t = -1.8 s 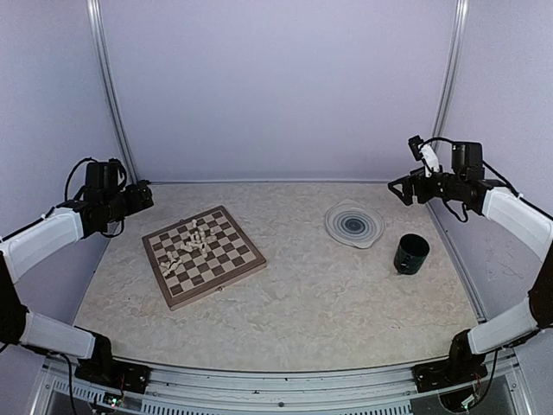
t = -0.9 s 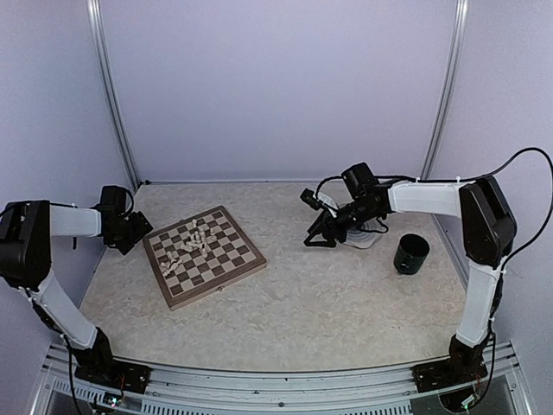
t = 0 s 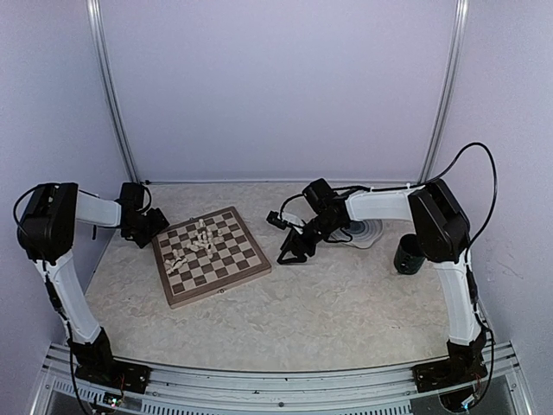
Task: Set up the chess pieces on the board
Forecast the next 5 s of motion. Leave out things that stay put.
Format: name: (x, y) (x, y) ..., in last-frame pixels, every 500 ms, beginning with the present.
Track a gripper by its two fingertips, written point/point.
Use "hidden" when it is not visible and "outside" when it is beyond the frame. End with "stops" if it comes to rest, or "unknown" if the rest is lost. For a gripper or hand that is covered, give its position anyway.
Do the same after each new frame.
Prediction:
wooden chessboard: (211, 255) (224, 257) (239, 263) (258, 279) (273, 293) (278, 297) stops
white chess pawn: (210, 253) (223, 256) (240, 264) (260, 281) (276, 295) (280, 299) (280, 299) (280, 299) (280, 299) (280, 299) hidden
tall white chess piece: (220, 235) (238, 239) (256, 247) (279, 264) (295, 278) (300, 282) (300, 282) hidden hidden hidden hidden
white chess piece: (209, 232) (228, 235) (247, 242) (269, 257) (285, 271) (289, 275) (289, 275) hidden hidden hidden hidden
white chess pawn: (205, 235) (222, 237) (241, 243) (262, 259) (278, 273) (282, 277) (282, 277) (282, 277) (282, 277) hidden hidden
robot's left gripper: (152, 238)/(168, 224) (176, 230)/(192, 218) (191, 232)/(207, 222) (211, 247)/(228, 238) (225, 264)/(245, 257) (215, 216)/(237, 216) (221, 250)/(238, 258) (205, 185)/(227, 184) (194, 186)/(212, 182) stops
robot's right gripper: (279, 263)/(283, 251) (277, 271)/(280, 258) (291, 283)/(294, 269) (316, 303)/(317, 287) (339, 319)/(339, 301) (350, 276)/(351, 256) (348, 255)/(347, 243) (297, 294)/(294, 284) (285, 302)/(282, 290) (281, 304)/(279, 296) (284, 303)/(283, 300)

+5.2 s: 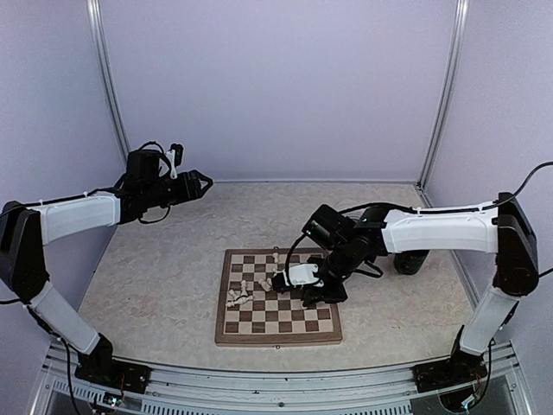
tall white chess piece: hidden (300, 282) (300, 282) (300, 282) (300, 282) (300, 282) (298, 283) (298, 289) (293, 313) (289, 325) (285, 324)
robot's right gripper: (305, 305)/(304, 301) (323, 314)/(322, 311) (323, 313)/(322, 309) (327, 319)/(323, 304) (308, 281)/(308, 267) (301, 283)/(300, 272) (299, 284)/(299, 280) (302, 285)/(301, 282) (294, 316)/(292, 312) (289, 326)/(287, 322) (284, 327)/(282, 322)

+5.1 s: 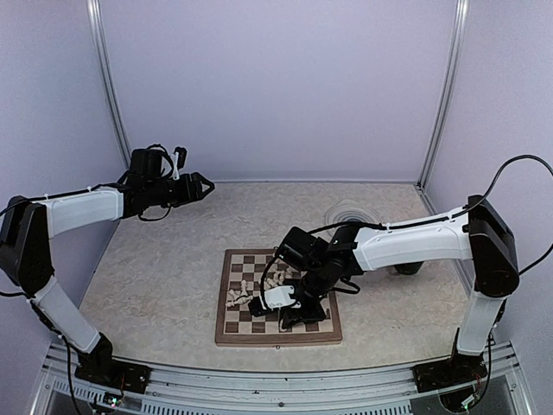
robot's left gripper: (196, 192)/(213, 186) (196, 192)/(213, 186) (196, 192)/(213, 186) (197, 193)/(214, 187) (198, 193)/(215, 188) (223, 200)/(244, 202) (257, 240)/(276, 253) (287, 275)/(301, 292) (292, 304)/(304, 324) (287, 306)/(299, 326) (286, 310)/(295, 323)
robot's right gripper: (284, 327)/(282, 322) (285, 327)/(283, 322) (286, 326)/(285, 322) (288, 329)/(286, 320) (294, 336)/(287, 318) (304, 316)/(298, 296) (343, 257)/(345, 241) (363, 254)/(368, 241) stops

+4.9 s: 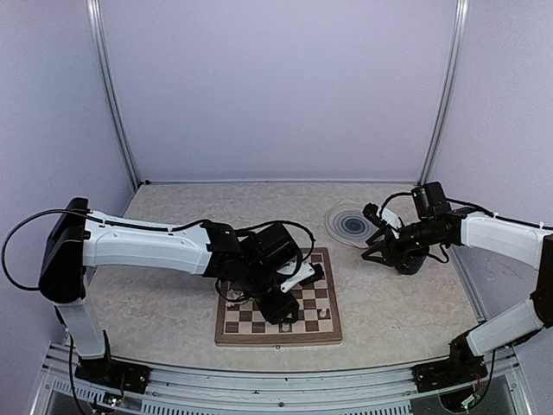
tall white chess piece: (286, 325) (286, 325) hidden hidden hidden (270, 324) stops
robot's left gripper: (287, 308)/(296, 321) (285, 320)/(288, 325) (276, 318)/(279, 321) (271, 320)/(273, 323) (270, 321)/(272, 325) (269, 299)/(283, 317) (206, 195)/(235, 197) (208, 194)/(237, 193) (209, 197)/(237, 196) (211, 199)/(239, 198) (214, 203)/(242, 202)
robot's right gripper: (364, 256)/(368, 243) (364, 256)/(368, 243) (363, 256)/(368, 243) (363, 256)/(368, 243) (363, 256)/(368, 243) (362, 258)/(366, 244) (325, 258)/(326, 247) (292, 269)/(293, 257) (289, 273)/(290, 263) stops

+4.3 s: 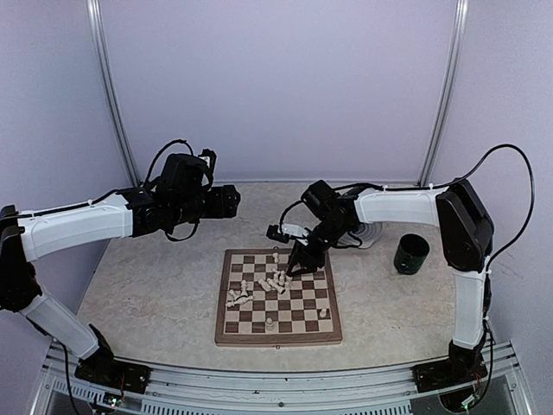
white chess piece: (289, 275) (290, 274) (291, 272) (292, 272) (295, 268) (300, 277) (305, 298) (310, 320) stops
robot's left gripper: (210, 198)/(238, 197) (214, 202)/(242, 201) (216, 204)/(243, 204) (218, 207)/(246, 207) (218, 207)/(246, 207) (219, 208)/(247, 207) (222, 207)/(250, 207) (221, 207)/(249, 207) (221, 207)/(249, 207) (219, 214)/(247, 215) (225, 239)/(249, 241)
robot's right gripper: (289, 275)/(290, 265) (291, 273)/(292, 265) (294, 272)/(295, 268) (294, 272)/(296, 265) (290, 268)/(291, 266) (308, 266)/(308, 264) (309, 317)/(308, 315) (309, 320)/(308, 318) (313, 326)/(309, 317) (309, 306)/(305, 294) (294, 267)/(295, 258)

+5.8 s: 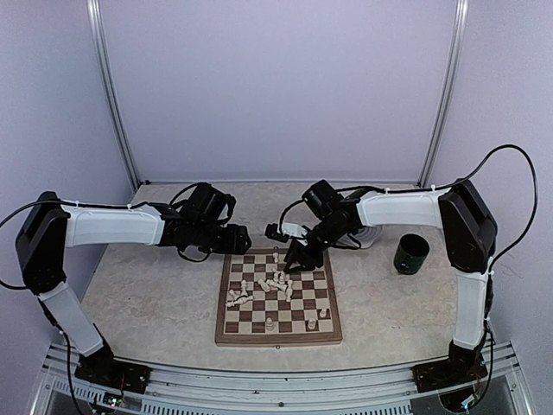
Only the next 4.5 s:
white chess pawn: (282, 277) (282, 277) (281, 276) (281, 270) (283, 261) (297, 289) (307, 309) (308, 314) stops
robot's left gripper: (227, 244)/(250, 244) (230, 231)/(262, 225) (236, 174)/(269, 161) (238, 180)/(271, 168) (240, 181)/(273, 170) (238, 188)/(271, 178) (239, 188)/(272, 177) (241, 189)/(274, 179) stops
robot's right gripper: (286, 271)/(287, 261) (285, 275)/(285, 266) (282, 274)/(282, 265) (280, 276)/(281, 271) (284, 261)/(284, 258) (303, 282)/(303, 279) (305, 310)/(304, 306) (309, 312)/(308, 309) (309, 314)/(308, 310) (310, 315)/(307, 306)

